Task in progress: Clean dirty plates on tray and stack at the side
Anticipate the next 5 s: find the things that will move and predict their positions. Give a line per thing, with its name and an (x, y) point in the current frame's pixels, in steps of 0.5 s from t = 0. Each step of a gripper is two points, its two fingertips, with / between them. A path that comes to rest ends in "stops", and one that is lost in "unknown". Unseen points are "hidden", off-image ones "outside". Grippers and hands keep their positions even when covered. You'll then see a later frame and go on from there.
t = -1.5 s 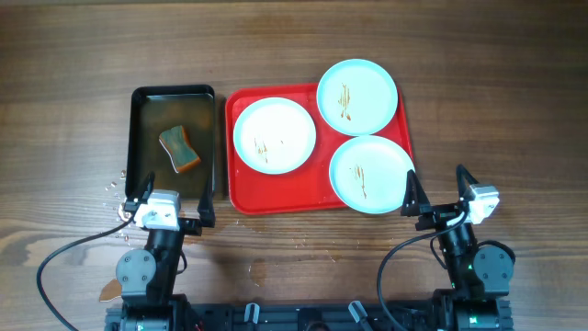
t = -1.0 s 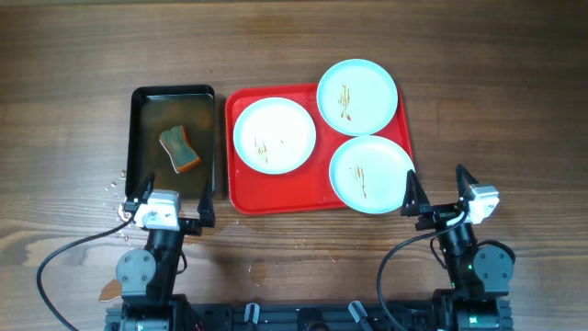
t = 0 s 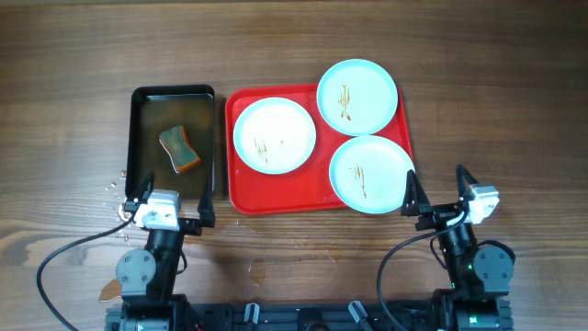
robot's left gripper: (155, 172)/(206, 178) (155, 172)/(206, 178) (155, 172)/(206, 178) (155, 172)/(206, 178) (155, 172)/(206, 178) (155, 172)/(206, 178) (160, 169)/(210, 177) (165, 146)/(214, 149) (170, 138)/(217, 134) (153, 158)/(184, 137) (168, 154)/(189, 144)
robot's right gripper: (411, 171)/(456, 166) (411, 171)/(456, 166) (411, 171)/(456, 166) (411, 171)/(456, 166) (411, 171)/(456, 166) (411, 171)/(456, 166) (397, 176)/(440, 160) (388, 140)/(426, 132) (381, 99)/(416, 103) (316, 118)/(352, 124) (312, 123)/(349, 129)

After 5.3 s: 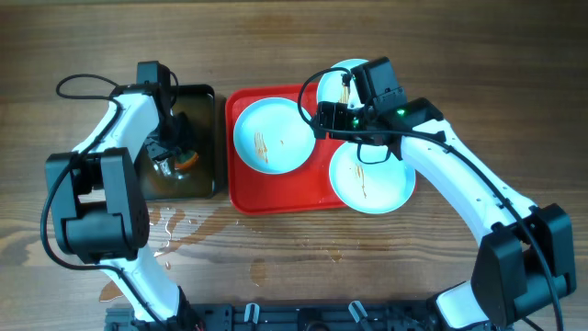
green and orange sponge: (182, 154) (181, 139) (184, 130) (215, 112) (240, 119) (262, 146) (275, 138) (265, 141) (264, 147) (267, 140) (255, 135)
light blue plate: (275, 135) (275, 135) (275, 135) (272, 134) (271, 136) (271, 140) (271, 134) (270, 136) (269, 134) (266, 126) (262, 128)
robot's left gripper: (181, 151)/(182, 150) (177, 135)/(177, 135) (182, 127)/(182, 127) (212, 115)/(212, 115) (258, 119)/(258, 119) (259, 152)/(259, 152) (279, 132)/(279, 132) (249, 147)/(249, 147) (263, 160)/(263, 160) (272, 135)/(272, 135) (243, 134)/(243, 134)
robot's right gripper: (313, 123)/(350, 129) (307, 124)/(338, 129) (303, 136)/(322, 141) (313, 137)/(313, 138) (310, 139)/(310, 139) (310, 138)/(311, 138) (310, 138)/(310, 138) (309, 138)/(309, 138) (307, 127)/(309, 127) (303, 130)/(303, 131) (296, 135)/(297, 136)

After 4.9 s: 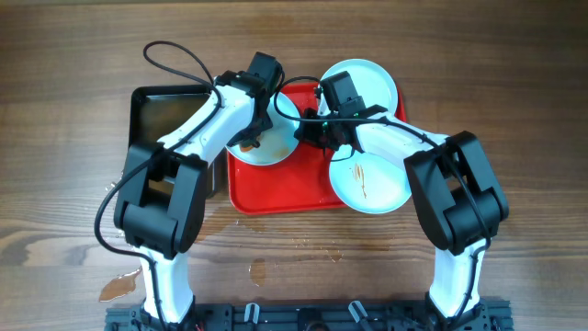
green and orange sponge: (252, 136) (274, 128) (271, 123) (263, 118) (243, 112) (223, 106) (225, 102) stops
light blue plate: (262, 128) (261, 128) (261, 129) (260, 130) (278, 123) (298, 114) (303, 104) (323, 82) (394, 91) (446, 119) (447, 127)
robot's left gripper: (241, 133)/(242, 133) (276, 126)/(276, 126) (232, 145)/(232, 145) (262, 116)/(262, 116) (220, 111)/(220, 111) (221, 105)/(221, 105) (221, 99)/(221, 99) stops
robot's right gripper: (297, 135)/(297, 135) (296, 136)/(296, 136) (295, 137)/(295, 137) (295, 137)/(295, 138) (296, 138)/(296, 138) (345, 120)/(346, 120) (348, 118)/(348, 118) (348, 97)/(349, 97) (420, 103)/(421, 103) (493, 140)/(493, 140) (463, 143)/(479, 157)

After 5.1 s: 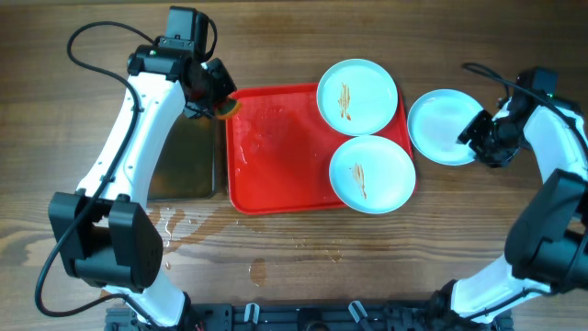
green and orange sponge: (226, 100) (226, 100) (229, 101) (232, 102) (237, 107) (249, 126) (261, 145) (266, 155) (269, 162) (275, 145) (277, 158)
light blue plate: (372, 175) (372, 175) (345, 170) (318, 166) (295, 161) (288, 154) (282, 148) stops
robot's left gripper: (222, 97)/(222, 97) (222, 98)/(222, 98) (222, 98)/(222, 98) (222, 99)/(222, 99) (235, 102)/(235, 102) (246, 114)/(246, 114) (262, 142)/(262, 142) (281, 156)/(281, 156) (263, 141)/(263, 141) (281, 142)/(281, 142) (271, 164)/(271, 164)
robot's right gripper: (456, 141)/(472, 155) (404, 177)/(423, 185) (411, 186)/(411, 186) (342, 170)/(343, 170) (324, 158)/(340, 163) (322, 153)/(322, 153) (318, 153)/(319, 153) stops

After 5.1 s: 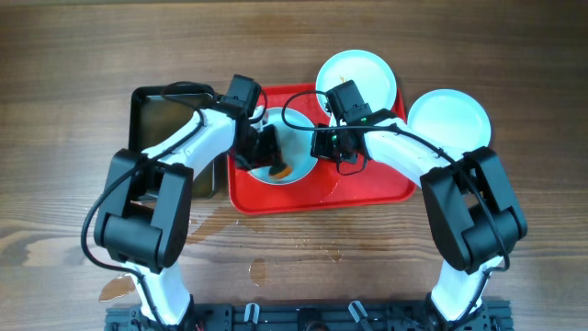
green and orange sponge: (277, 163) (266, 144) (252, 127) (237, 110) (228, 99) stops
light blue plate: (279, 145) (278, 146) (302, 137) (325, 128) (343, 115) (339, 90) (408, 91) (444, 116) (448, 121) stops
light blue plate: (356, 88) (356, 88) (356, 88) (356, 88) (356, 88) (356, 88) (356, 88) (356, 88) (356, 88) (341, 114) (331, 137)
robot's left gripper: (280, 160)/(280, 160) (263, 144)/(263, 144) (275, 161)/(275, 161) (230, 99)/(230, 99) (226, 100)/(226, 100) stops
robot's right gripper: (316, 152)/(316, 152) (316, 152)/(316, 152) (312, 154)/(312, 154) (339, 135)/(339, 135) (387, 121)/(388, 121) (376, 99)/(377, 99) (425, 106)/(426, 106) (490, 138)/(491, 138) (433, 103)/(449, 113) (376, 124)/(378, 125) (344, 127)/(371, 129)

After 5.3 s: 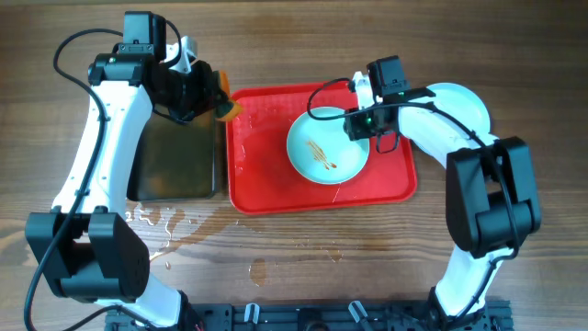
green and orange sponge: (227, 97) (234, 105) (258, 124) (286, 132) (302, 133) (304, 137) (280, 122) (290, 136) (271, 136) (255, 119) (253, 117)
light blue plate: (328, 145) (304, 136) (293, 131) (293, 132) (293, 131) (293, 131) (293, 131) (293, 132) (293, 131) (315, 120) (344, 108)
robot's left gripper: (225, 98)/(225, 98) (226, 102)/(226, 102) (275, 113)/(275, 113) (285, 150)/(285, 150) (269, 121)/(269, 121) (315, 132)/(315, 132) (275, 159)/(275, 159) (265, 121)/(265, 121) (288, 135)/(288, 135) (255, 114)/(255, 113) (252, 113)/(252, 113)
robot's right gripper: (346, 128)/(361, 125) (328, 145)/(332, 147) (330, 138)/(330, 138) (330, 138)/(330, 138) (330, 137)/(330, 137) (330, 137)/(330, 137) (330, 137)/(330, 138) (330, 137)/(330, 137) (330, 137)/(330, 137) (327, 134)/(327, 134) (420, 112)/(420, 112)

